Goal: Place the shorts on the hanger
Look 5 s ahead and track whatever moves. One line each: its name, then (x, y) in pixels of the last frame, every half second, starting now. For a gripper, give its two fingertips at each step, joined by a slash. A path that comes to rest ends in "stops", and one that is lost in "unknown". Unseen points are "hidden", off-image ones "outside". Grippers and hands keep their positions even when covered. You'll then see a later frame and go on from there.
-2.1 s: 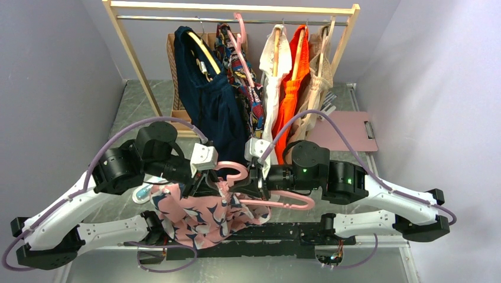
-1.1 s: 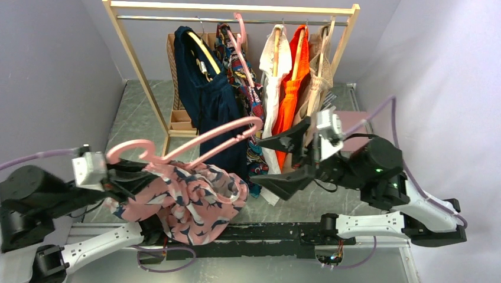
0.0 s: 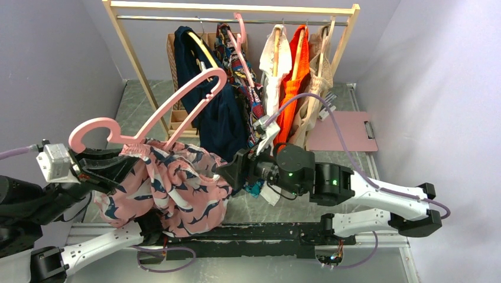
pink shark-print shorts: (168, 188) (168, 188) (168, 188) (185, 192) (196, 192) (204, 190) (213, 191) (218, 188) (219, 176) (216, 172) (217, 173)
pink plastic hanger: (151, 138) (149, 138) (148, 138) (168, 158) (182, 167) (194, 170) (206, 171) (206, 169) (190, 163) (187, 158) (190, 157)
robot's left gripper: (144, 146)/(145, 148) (143, 146)/(144, 148) (142, 147)/(143, 149) (155, 168)/(156, 170) (169, 175)/(170, 177) (183, 177)/(184, 179) (199, 175)/(200, 177) (199, 176)/(200, 178) (180, 170)/(181, 172) (177, 167)/(178, 168) (181, 165)/(182, 167)
robot's right gripper: (216, 168)/(233, 156) (216, 167)/(225, 164) (219, 159)/(219, 159) (248, 142)/(248, 142) (268, 134)/(268, 134) (274, 131)/(274, 131) (244, 142)/(244, 142) (201, 164)/(212, 153) (267, 153)/(277, 139) (238, 142)/(253, 131) (235, 127)/(251, 117)

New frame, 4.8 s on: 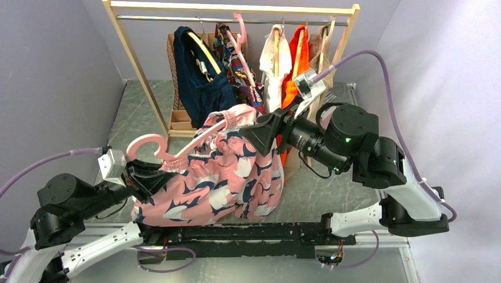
pink shark-print shorts: (216, 172) (218, 173) (218, 174) (218, 174) (217, 167) (211, 142) (213, 156) (218, 170) (227, 192) (229, 204) (230, 206)
pink plastic hanger: (188, 157) (194, 157) (194, 157) (194, 156) (192, 153) (173, 137) (184, 147) (202, 162) (213, 179) (218, 188) (221, 189)
robot's left gripper: (179, 166)/(180, 167) (186, 165)/(186, 166) (185, 165)/(186, 166) (185, 165)/(186, 166) (187, 163)/(187, 164) (163, 147)/(164, 149) (176, 148)/(177, 150) (189, 163)/(190, 165) (204, 183)/(205, 185) (210, 192)/(210, 194) (211, 194)/(211, 196)
robot's right gripper: (241, 128)/(256, 117) (229, 127)/(247, 118) (230, 126)/(246, 119) (234, 121)/(244, 117) (223, 117)/(223, 117) (188, 126)/(188, 126) (167, 189)/(167, 189) (199, 189)/(204, 177) (230, 183)/(236, 158) (222, 192)/(230, 171) (234, 182)/(234, 182)

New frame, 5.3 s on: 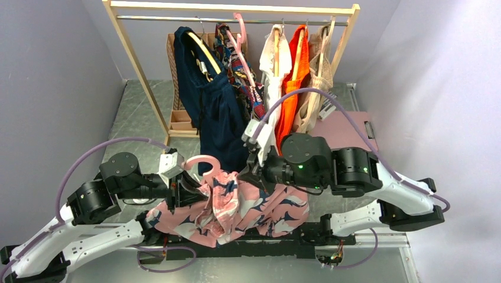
pink shark-print shorts: (231, 206) (233, 202) (233, 202) (233, 202) (234, 207) (236, 211) (239, 207) (240, 206) (245, 210) (248, 211) (239, 207)
pink plastic hanger: (222, 188) (222, 187) (221, 187) (223, 185) (225, 188) (230, 191) (240, 184) (244, 177) (247, 181) (249, 183) (245, 184)
robot's left gripper: (212, 193)/(212, 195) (212, 192)/(213, 194) (210, 192)/(210, 194) (214, 189)/(214, 191) (213, 191)/(213, 195) (196, 186)/(197, 193) (178, 162)/(180, 188) (149, 149)/(149, 184) (185, 172)/(185, 174) (202, 174)/(202, 175) (209, 159)/(206, 186)
robot's right gripper: (239, 174)/(239, 174) (247, 161)/(247, 161) (245, 170)/(258, 148) (210, 183)/(220, 156) (205, 170)/(205, 169) (222, 173)/(222, 172) (247, 161)/(247, 161) (271, 153)/(271, 153) (261, 157)/(261, 157) (254, 157)/(254, 157) (256, 159)/(256, 158)

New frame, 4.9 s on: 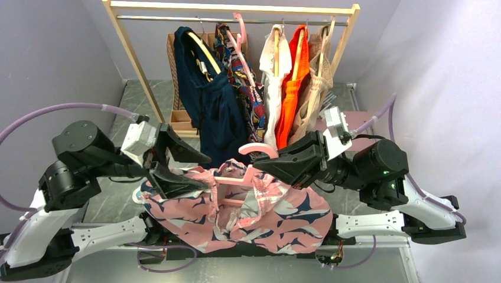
pink shark-print shorts: (239, 207) (239, 206) (242, 206) (247, 209) (251, 211) (252, 212) (250, 214) (243, 198) (236, 182) (232, 181) (230, 181)
pink plastic hanger: (245, 184) (242, 180) (245, 179) (248, 182) (249, 184) (248, 184) (246, 186) (232, 174) (219, 163) (214, 161) (206, 161)
robot's left gripper: (212, 161)/(209, 185) (197, 155)/(192, 189) (180, 158)/(178, 193) (208, 170)/(208, 184) (209, 174)/(209, 187) (203, 167)/(201, 202) (206, 189)/(206, 191) (200, 180)/(200, 183) (180, 175)/(181, 178) (177, 177)/(177, 179) (169, 179)/(169, 181)
robot's right gripper: (255, 159)/(255, 159) (254, 156)/(254, 155) (263, 155)/(263, 154) (254, 158)/(254, 158) (253, 160)/(253, 159) (252, 162)/(252, 162) (249, 165)/(249, 165) (253, 170)/(255, 150) (292, 153)/(298, 137) (291, 150)/(299, 137) (302, 147)/(309, 138)

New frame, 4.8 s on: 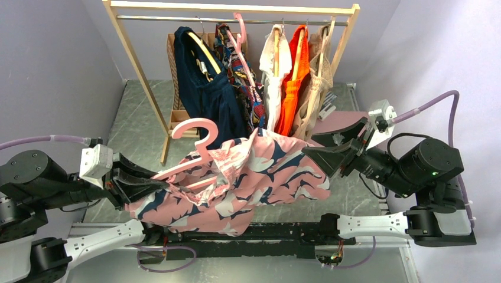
pink shark-print shorts: (231, 181) (227, 180) (225, 179) (223, 178) (220, 180) (222, 183) (222, 184) (222, 184) (226, 187) (229, 191) (231, 195)
pink plastic hanger: (208, 162) (200, 160) (191, 160) (189, 159) (192, 159) (200, 158) (206, 157) (208, 157) (210, 161) (213, 164) (218, 168)
robot's left gripper: (171, 178)/(171, 181) (163, 179)/(164, 181) (154, 178)/(154, 181) (152, 177)/(152, 180) (158, 179)/(159, 181) (164, 176)/(164, 179) (170, 174)/(171, 177) (171, 175)/(172, 177) (173, 178)/(173, 180) (173, 180)/(173, 182) (182, 183)/(182, 185)
robot's right gripper: (303, 146)/(311, 135) (298, 146)/(300, 143) (313, 143)/(313, 143) (317, 146)/(322, 143) (305, 141)/(313, 128) (263, 146)/(272, 130) (260, 140)/(271, 126) (264, 130)/(264, 130) (279, 127)/(279, 127) (287, 139)/(297, 132) (258, 153)/(265, 135)

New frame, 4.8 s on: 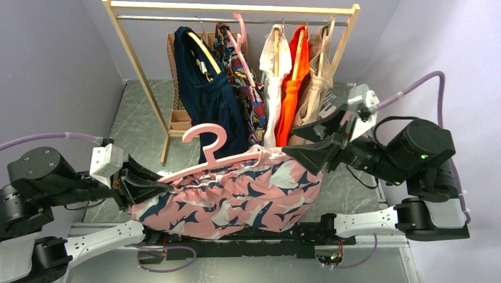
pink shark-print shorts: (229, 192) (236, 200) (237, 201) (239, 203) (243, 201) (246, 201) (247, 203) (242, 202) (237, 197) (234, 192) (244, 199)
pink plastic hanger: (214, 167) (227, 170) (232, 172) (236, 174) (243, 172) (247, 172) (245, 175) (240, 173) (240, 163) (240, 156) (240, 161)
robot's left gripper: (176, 182)/(176, 185) (188, 182)/(188, 185) (187, 184)/(187, 187) (188, 171)/(187, 195) (155, 163)/(157, 193) (174, 159)/(177, 180) (187, 173)/(187, 175) (204, 166)/(204, 169) (163, 150)/(165, 182) (114, 119)/(121, 166) (132, 118)/(139, 164)
robot's right gripper: (281, 146)/(289, 130) (227, 171)/(231, 153) (225, 173)/(226, 165) (228, 169)/(228, 169) (244, 163)/(244, 163) (240, 165)/(240, 165) (239, 169)/(239, 169) (234, 166)/(234, 166) (243, 152)/(243, 152) (244, 145)/(244, 145) (233, 153)/(233, 153)

